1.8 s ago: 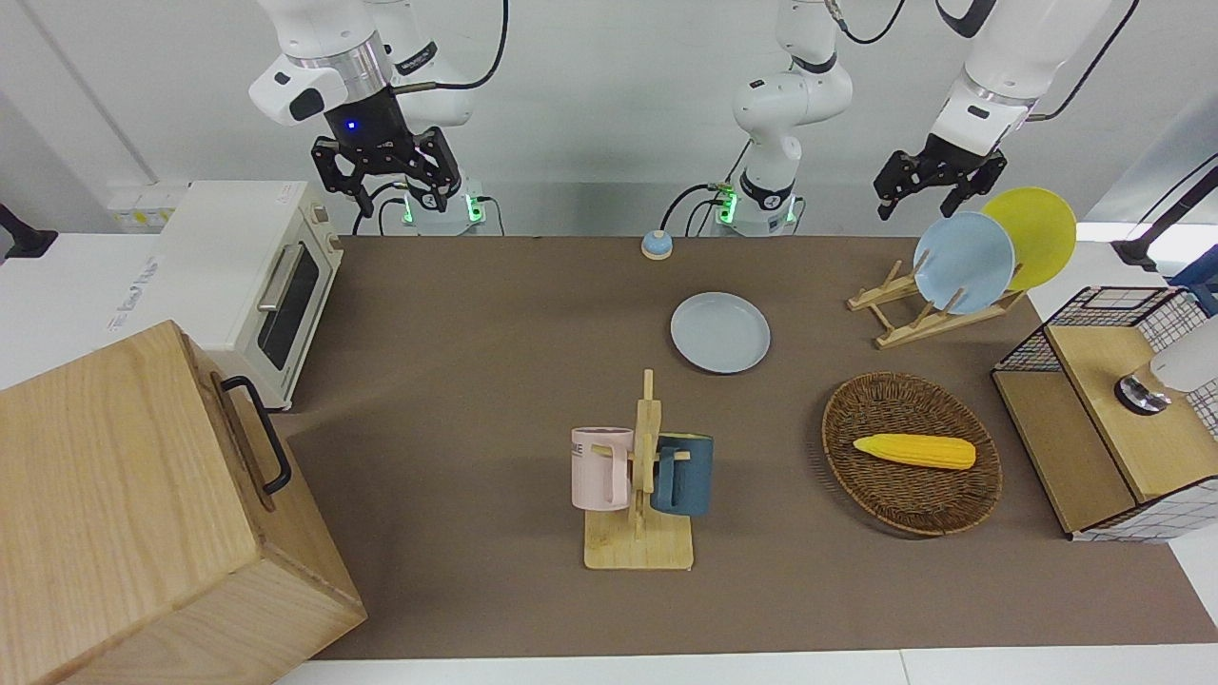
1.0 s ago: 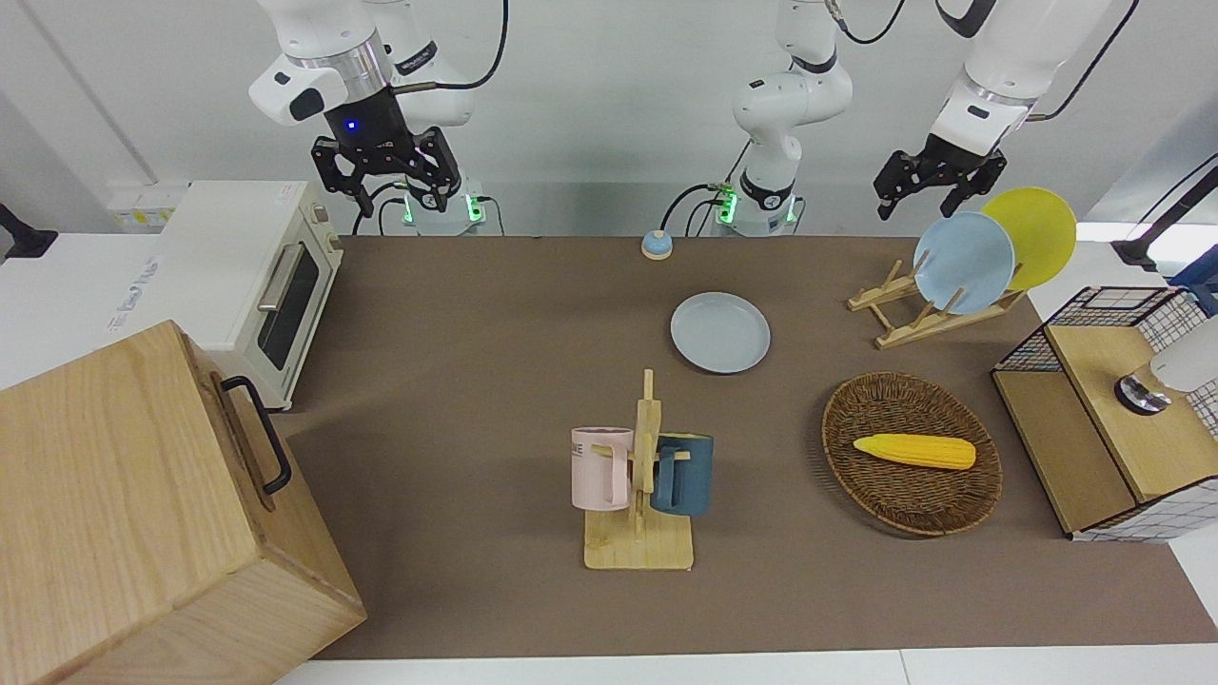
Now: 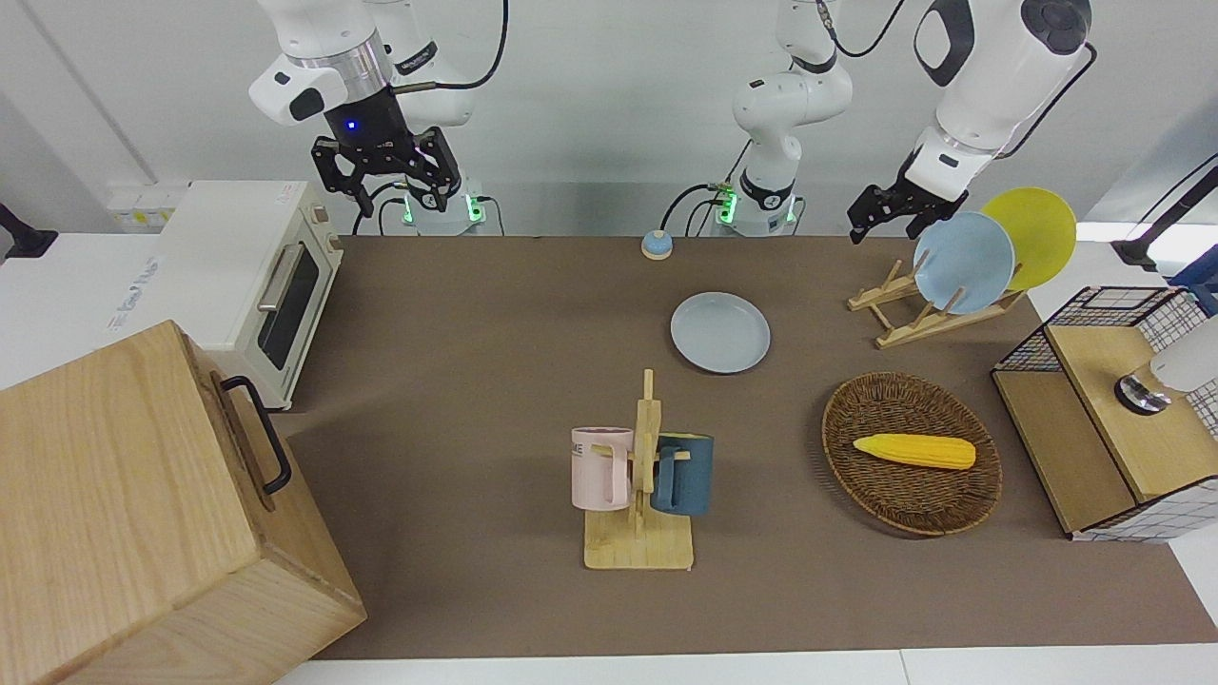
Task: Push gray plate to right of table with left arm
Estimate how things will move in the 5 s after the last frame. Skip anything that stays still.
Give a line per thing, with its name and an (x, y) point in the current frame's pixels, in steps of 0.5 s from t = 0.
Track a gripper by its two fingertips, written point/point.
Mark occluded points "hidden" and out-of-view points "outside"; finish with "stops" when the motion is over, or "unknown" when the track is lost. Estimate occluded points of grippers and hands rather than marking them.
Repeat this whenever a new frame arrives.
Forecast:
gray plate: (719, 331) (719, 331) (719, 331) (719, 331) (719, 331) (719, 331) (719, 331) (718, 331) (710, 331) (691, 332) (671, 333)
right gripper: (855, 242)/(912, 238) (831, 259)/(883, 253) (804, 277)/(852, 271) (779, 290)/(825, 285) (756, 304)/(801, 301) (744, 314)/(783, 311) (748, 322)/(767, 320) (750, 323)/(761, 321) (745, 324)/(750, 322) (726, 325)/(732, 323) (706, 324)/(712, 322)

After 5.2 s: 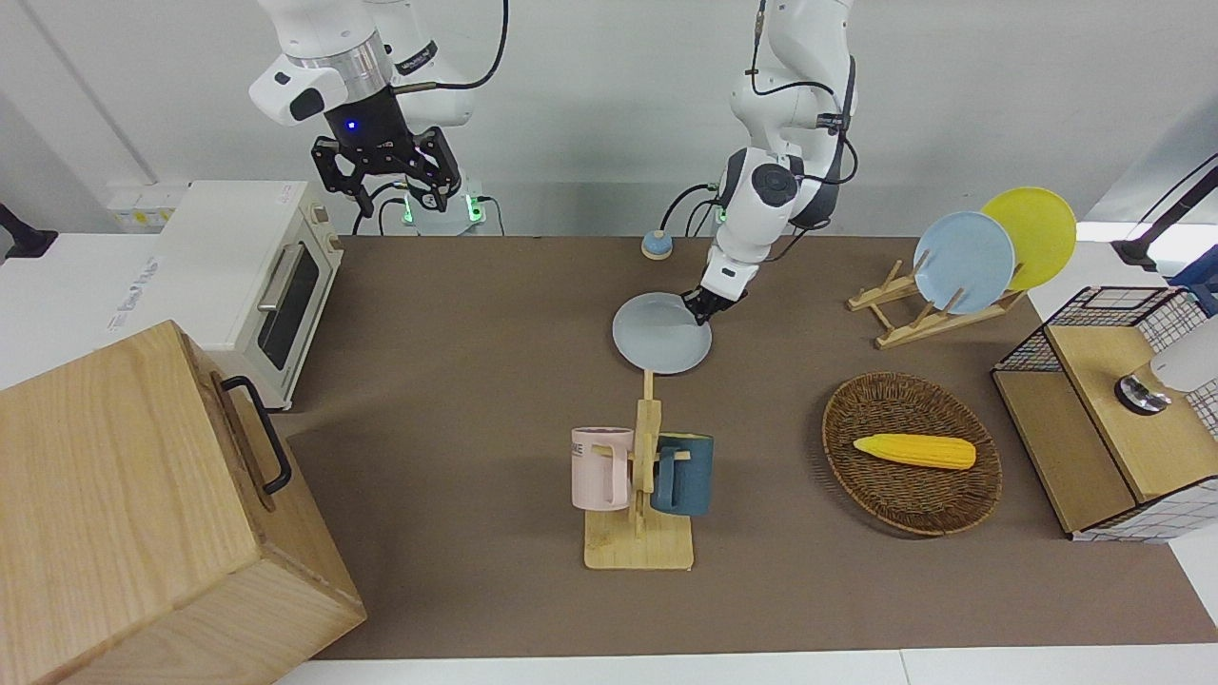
gray plate: (662, 333) (640, 331) (617, 329) (593, 329) (568, 326) (545, 324) (528, 322) (519, 320) stops
right gripper: (697, 323)/(702, 322) (676, 323)/(682, 321) (655, 323)/(660, 320) (631, 322)/(637, 318) (606, 319)/(612, 317) (585, 317)/(590, 315) (568, 315)/(574, 312) (559, 313)/(565, 310) (554, 312)/(564, 310) (536, 308)/(571, 305) (550, 297)/(597, 293)

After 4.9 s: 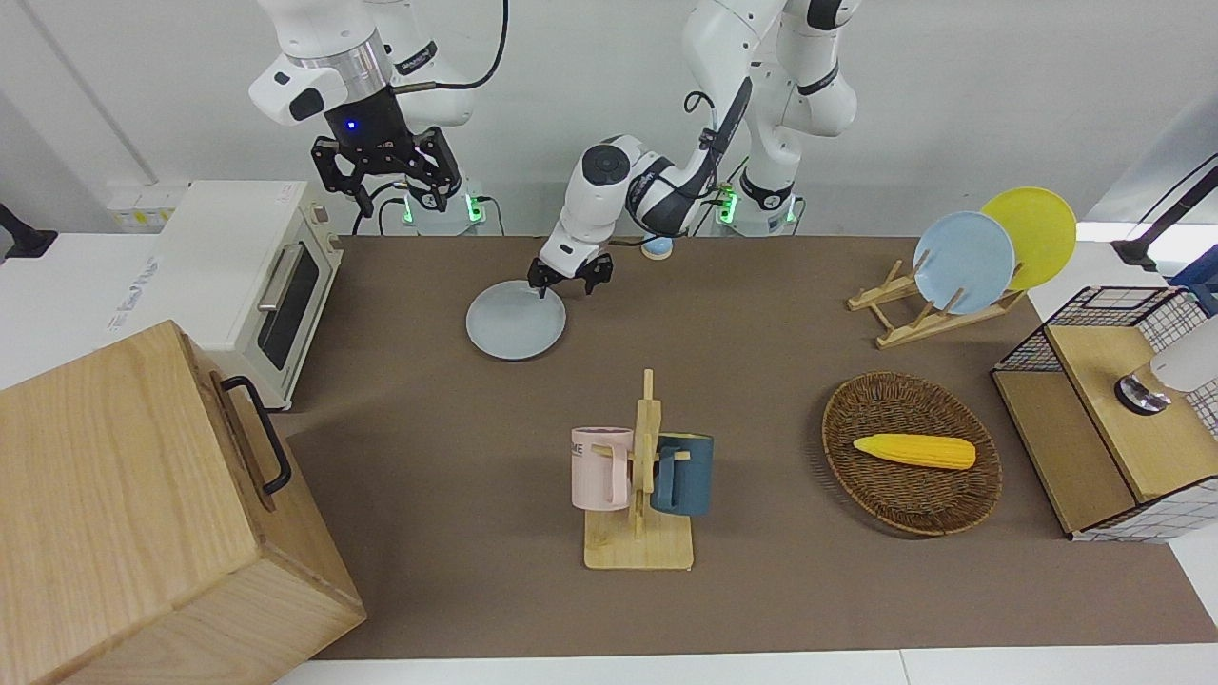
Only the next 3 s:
right gripper: (540, 297)/(588, 293) (608, 295)/(658, 292) (676, 293)/(729, 291) (744, 291)/(798, 287) (794, 277)/(849, 273) (828, 253)/(886, 248) (861, 230)/(922, 224)

